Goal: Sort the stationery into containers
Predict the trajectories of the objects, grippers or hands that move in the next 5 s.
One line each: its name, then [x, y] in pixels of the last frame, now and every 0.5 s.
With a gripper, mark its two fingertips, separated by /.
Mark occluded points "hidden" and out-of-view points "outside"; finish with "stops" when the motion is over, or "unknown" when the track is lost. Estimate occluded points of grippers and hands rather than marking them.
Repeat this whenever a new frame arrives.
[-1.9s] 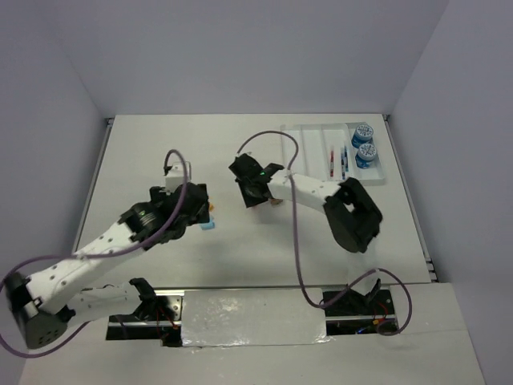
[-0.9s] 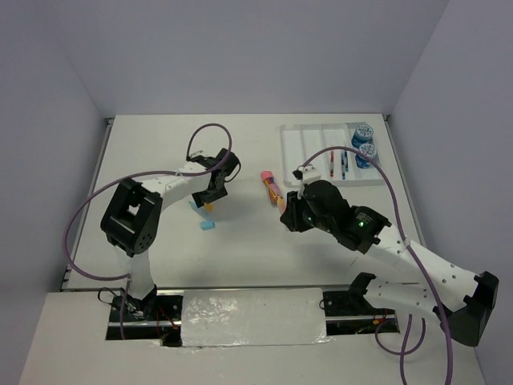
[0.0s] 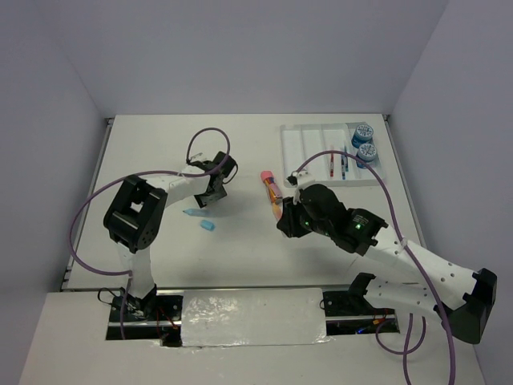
orange highlighter cap: hidden hidden [205, 197] [205, 197] [205, 197] [205, 197] [220, 186] [247, 185] [253, 188] stops
orange highlighter body: [279, 216] [279, 217] [278, 219] [278, 220] [277, 220] [277, 221] [271, 225] [262, 226] [261, 222] [262, 217] [262, 214]
robot's left gripper: [203, 204]/[215, 198] [195, 203]/[216, 197] [199, 184]/[220, 188] [195, 191]/[212, 193] [198, 197]/[212, 198] [202, 197]/[208, 198] [211, 199]/[218, 198] [247, 176]/[252, 174] [247, 187]/[252, 184] [249, 188]/[255, 186] [251, 188]/[257, 186]
robot's right gripper: [278, 225]/[284, 223] [278, 225]/[283, 223] [276, 227]/[282, 225] [278, 230]/[283, 228] [277, 231]/[282, 228] [277, 231]/[282, 229] [274, 235]/[279, 232] [259, 239]/[264, 236] [260, 232]/[266, 229] [260, 225]/[267, 223] [260, 223]/[266, 220]

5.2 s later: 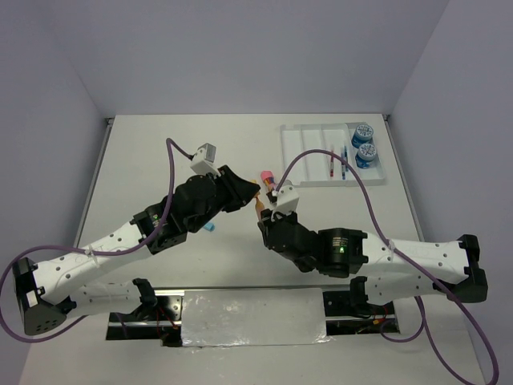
orange highlighter cap: [255, 188] [255, 188] [256, 187] [257, 178] [259, 172] [258, 171] [256, 174] [254, 181] [253, 207] [254, 215] [254, 213]
orange highlighter body: [261, 213] [260, 214] [260, 206] [262, 192] [264, 187] [262, 189] [260, 194] [257, 199] [258, 222] stops
robot's left gripper: [252, 187]/[258, 185] [251, 188]/[257, 186] [252, 188]/[258, 186] [254, 181]/[260, 180] [259, 177]/[266, 177] [258, 180]/[270, 185] [258, 184]/[266, 189] [260, 189]/[264, 193] [262, 219]/[262, 226] [264, 222]/[264, 230] [264, 205]/[265, 239]
robot's right gripper: [260, 222]/[267, 219] [259, 222]/[265, 219] [260, 214]/[266, 212] [258, 204]/[265, 201] [263, 199]/[269, 196] [258, 195]/[264, 191] [253, 199]/[259, 195] [250, 205]/[259, 197] [256, 237]/[260, 218] [248, 242]/[248, 233] [248, 239]/[249, 235]

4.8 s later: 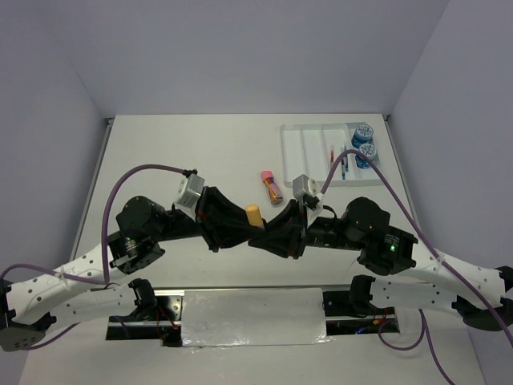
orange highlighter cap: [254, 215] [254, 211] [251, 212] [248, 206] [243, 201] [260, 179] [307, 137] hidden hidden [317, 148] [317, 148]
orange highlighter body: [259, 227] [257, 224] [254, 221] [252, 217] [249, 213] [245, 213] hidden [318, 154] [318, 159] stops
robot's left gripper: [264, 223]/[264, 230] [254, 187]/[262, 219] [250, 185]/[256, 205] [260, 197]/[262, 205] [256, 202]/[257, 210] [236, 182]/[255, 193] [155, 192]/[181, 190] [164, 217]/[193, 222] [165, 227]/[195, 225] [148, 207]/[175, 192] [132, 219]/[160, 206]
robot's right gripper: [248, 240]/[248, 235] [248, 236]/[249, 232] [245, 235]/[246, 231] [244, 228]/[245, 224] [241, 231]/[242, 227] [245, 204]/[246, 201] [310, 151]/[313, 151] [318, 154]/[321, 154] [304, 153]/[327, 153] [243, 185]/[265, 175] [202, 230]/[216, 214]

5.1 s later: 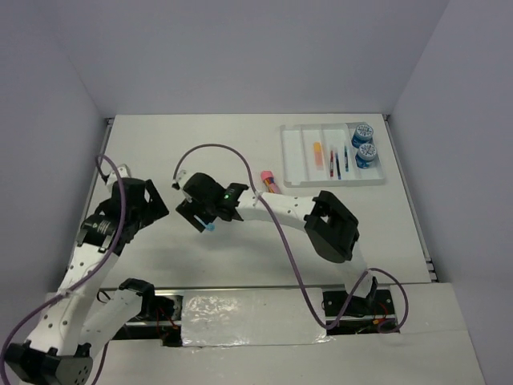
blue highlighter cap: [208, 225] [208, 225] [208, 225] [208, 225] [208, 225] [208, 225] [209, 225] [213, 225] [217, 225] [226, 201] [222, 206]
robot's left gripper: [133, 220]/[161, 207] [133, 212]/[162, 205] [134, 212]/[163, 207] [133, 212]/[163, 207] [149, 217]/[176, 208] [183, 232]/[207, 219] [194, 229]/[215, 214] [197, 231]/[213, 219] [209, 226]/[215, 222] [229, 191]/[231, 193] [224, 201]/[222, 208]
robot's right gripper: [196, 224]/[210, 208] [195, 224]/[204, 208] [197, 219]/[206, 204] [201, 210]/[204, 206] [244, 214]/[249, 211] [256, 247]/[261, 243] [256, 250]/[261, 246] [257, 252]/[262, 249] [249, 262]/[253, 258] [244, 261]/[245, 256] [238, 253]/[238, 248]

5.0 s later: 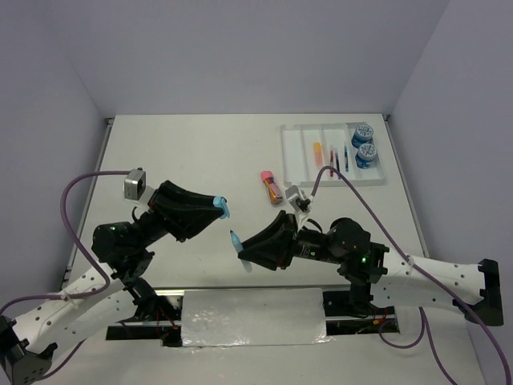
blue highlighter body: [240, 251] [235, 241] [235, 237] [236, 236] [234, 234] [231, 229] [222, 222] [220, 219] [219, 216] stops
blue highlighter cap: [221, 207] [223, 204] [226, 202] [225, 202] [221, 203] [220, 205] [211, 201] [209, 198] [208, 196] [209, 195] [215, 194]
robot's right gripper: [238, 253]/[238, 247] [231, 242]/[232, 236] [231, 238]/[232, 232] [232, 237]/[233, 231] [231, 235]/[233, 228] [227, 228]/[229, 222] [217, 221]/[218, 214] [214, 217]/[215, 210] [214, 216]/[215, 209] [210, 224]/[214, 205] [203, 224]/[205, 216]

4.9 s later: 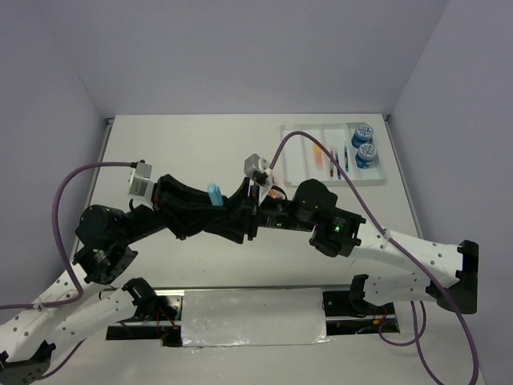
blue highlighter body: [220, 213] [221, 213] [222, 218] [223, 222] [221, 218] [214, 217] [249, 192] [302, 159] hidden [309, 163] hidden
blue highlighter cap: [215, 194] [217, 194] [217, 201] [217, 206] [215, 201] [206, 201] [238, 180] hidden hidden [309, 150] [308, 151]
robot's left gripper: [227, 200]/[228, 209] [227, 196]/[229, 207] [212, 177]/[218, 202] [219, 183]/[224, 204] [224, 192]/[225, 201] [218, 195]/[218, 203] [181, 169]/[205, 163] [175, 212]/[205, 215] [178, 217]/[207, 223] [176, 217]/[205, 223] [156, 216]/[188, 216]
robot's right gripper: [204, 225]/[206, 214] [203, 224]/[205, 217] [206, 238]/[207, 230] [207, 239]/[208, 231] [206, 233]/[206, 225] [204, 233]/[204, 226] [234, 207]/[238, 203] [296, 158]/[302, 158] [310, 164]/[316, 164] [302, 161]/[324, 162] [250, 182]/[272, 173]

